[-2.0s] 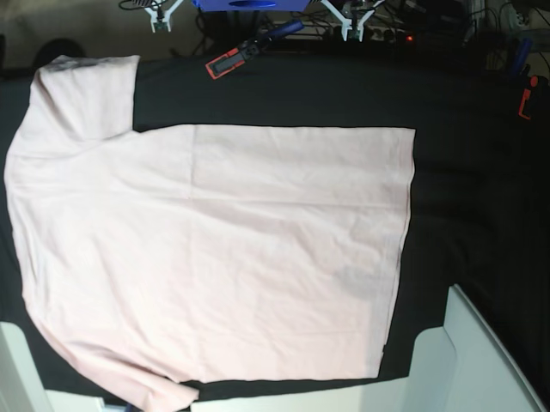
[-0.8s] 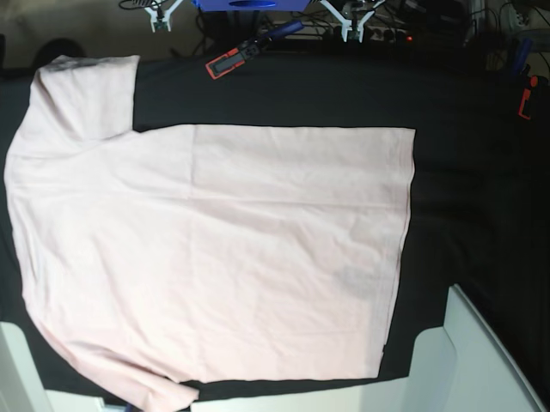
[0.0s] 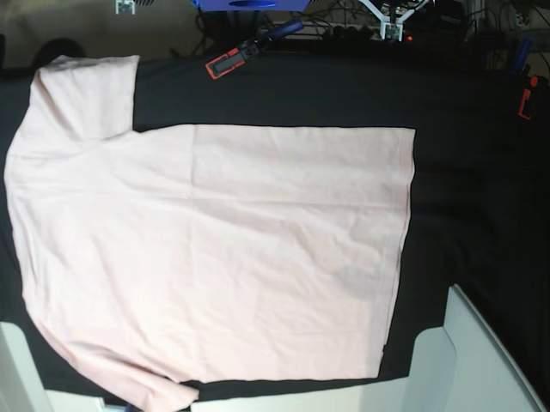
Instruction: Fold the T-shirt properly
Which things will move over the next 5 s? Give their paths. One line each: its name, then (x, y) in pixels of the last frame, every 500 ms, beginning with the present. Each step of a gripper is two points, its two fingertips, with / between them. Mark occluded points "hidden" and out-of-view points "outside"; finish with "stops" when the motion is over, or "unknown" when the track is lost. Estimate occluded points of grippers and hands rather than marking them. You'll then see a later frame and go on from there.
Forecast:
robot's left gripper: (379, 13)/(379, 13) (390, 41)/(390, 41) (401, 81)/(401, 81) (431, 96)/(431, 96) (430, 101)/(430, 101) (430, 104)/(429, 104) (429, 103)/(429, 103) (429, 103)/(429, 103) (437, 106)/(421, 106) (451, 113)/(431, 119) (429, 131)/(407, 136)
robot's right gripper: outside (79, 14)/(79, 14) (41, 73)/(38, 73) (35, 87)/(14, 86) (32, 85)/(8, 76) (35, 100)/(16, 87) (37, 95)/(20, 81) (66, 97)/(49, 86) (61, 88)/(61, 87) (62, 87)/(61, 87) (63, 92)/(63, 92)

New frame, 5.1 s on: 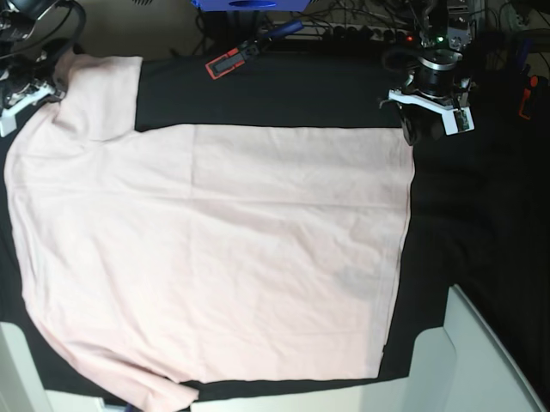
pale pink T-shirt: (198, 242) (198, 242) (198, 242) (198, 242) (198, 242) (198, 242) (199, 241) (199, 241) (199, 240) (199, 237) (201, 229)
robot's left gripper: (430, 132)/(408, 137) (432, 115)/(401, 122) (425, 129)/(394, 137) (419, 131)/(395, 145) (417, 127)/(393, 141) (413, 137)/(390, 151) (390, 142)/(378, 149) (384, 141)/(383, 141) (389, 138)/(388, 138) (392, 137)/(390, 137) (406, 126)/(405, 127)
robot's right gripper: (63, 94)/(62, 94) (63, 92)/(62, 91) (63, 92)/(62, 91) (62, 92)/(62, 91) (62, 92)/(61, 92) (63, 92)/(62, 91) (63, 92)/(62, 91) (57, 90)/(56, 90) (37, 90)/(36, 90) (24, 90)/(23, 90) (18, 76)/(17, 76)

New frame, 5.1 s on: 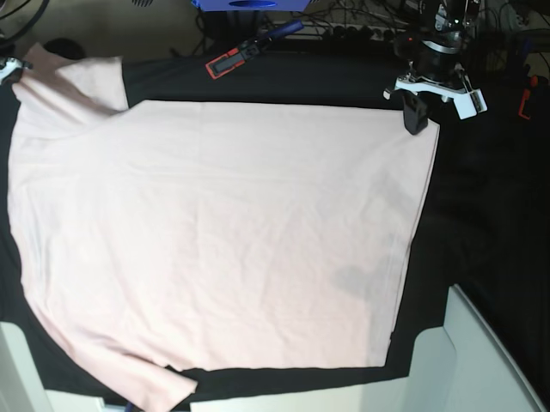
pale pink T-shirt: (201, 227) (201, 217) (198, 220) (195, 232) (194, 239) (193, 245) (193, 248) stops
robot's left gripper: (409, 126)/(408, 126) (405, 107)/(404, 107) (407, 127)/(406, 127) (415, 142)/(414, 143) (404, 168)/(404, 169) (396, 186)/(395, 186) (396, 199)/(395, 200) (387, 205)/(386, 206) (400, 221)/(385, 231) (408, 231)/(386, 245) (401, 180)/(401, 180)
robot's right gripper: (18, 73)/(18, 73) (10, 62)/(10, 62) (9, 90)/(8, 90) (7, 134)/(6, 134) (12, 151)/(12, 151) (10, 173)/(9, 173) (24, 190)/(23, 190) (25, 211)/(24, 211) (31, 214)/(18, 211) (28, 177)/(11, 175) (73, 125)/(58, 119)

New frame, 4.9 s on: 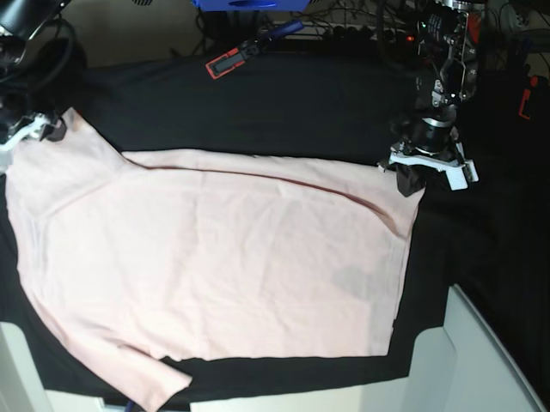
robot's left gripper: (402, 187)/(398, 189) (400, 162)/(400, 162) (400, 162)/(400, 162) (400, 162)/(400, 163) (400, 159)/(400, 159) (399, 158)/(399, 158) (399, 158)/(398, 158) (399, 158)/(398, 158) (399, 152)/(398, 152) (399, 153)/(399, 153) (398, 162)/(398, 163)
robot's right gripper: (63, 133)/(47, 128) (75, 118)/(60, 111) (80, 120)/(68, 113) (82, 118)/(81, 117) (75, 127)/(74, 126) (63, 202)/(61, 202) (85, 240)/(84, 239) (105, 266)/(104, 266) (107, 282)/(106, 281) (107, 286)/(97, 284) (76, 278)/(60, 270)

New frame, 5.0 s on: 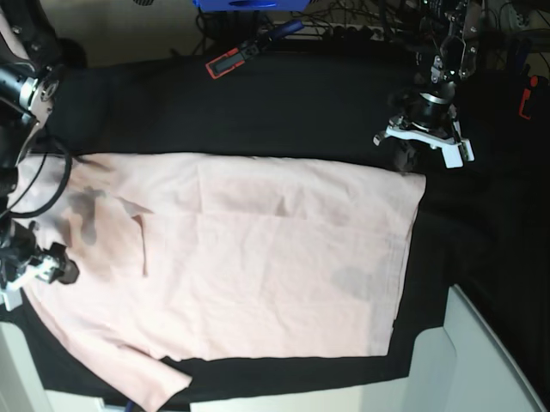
robot's left gripper: (398, 162)/(398, 163) (410, 155)/(395, 161) (411, 155)/(396, 161) (410, 149)/(395, 155) (411, 148)/(396, 153) (417, 146)/(398, 155) (440, 159)/(410, 180) (444, 174)/(416, 196) (413, 190)/(384, 212) (388, 186)/(380, 193) (386, 184)/(385, 184)
robot's right gripper: (76, 278)/(60, 270) (7, 205)/outside (18, 178)/(14, 145) (24, 187)/(25, 153) (39, 183)/(38, 168) (41, 175)/(41, 173) (44, 173)/(44, 171) (45, 172)/(45, 170) (45, 172)/(45, 170) (45, 170)/(45, 169) (46, 163)/(46, 162)

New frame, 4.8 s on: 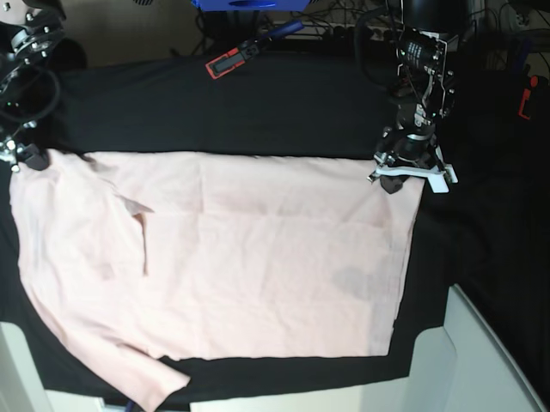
pale pink T-shirt: (202, 256) (205, 248) (208, 230) (208, 212) (208, 202) stops
robot's left gripper: (386, 184)/(384, 186) (387, 177)/(387, 178) (404, 139)/(404, 139) (404, 119)/(403, 119) (403, 110)/(402, 111) (403, 106)/(402, 106) (450, 79)/(433, 96) (494, 74)/(478, 95) (475, 147)/(452, 162) (455, 200)/(423, 205) (457, 210)/(426, 217)
robot's right gripper: (46, 166)/(46, 164) (45, 163)/(45, 162) (45, 142)/(45, 141) (38, 112)/(38, 111) (37, 108)/(37, 107) (37, 106)/(37, 105) (16, 114)/(19, 89) outside outside (30, 231)/outside (41, 249)/(13, 248)

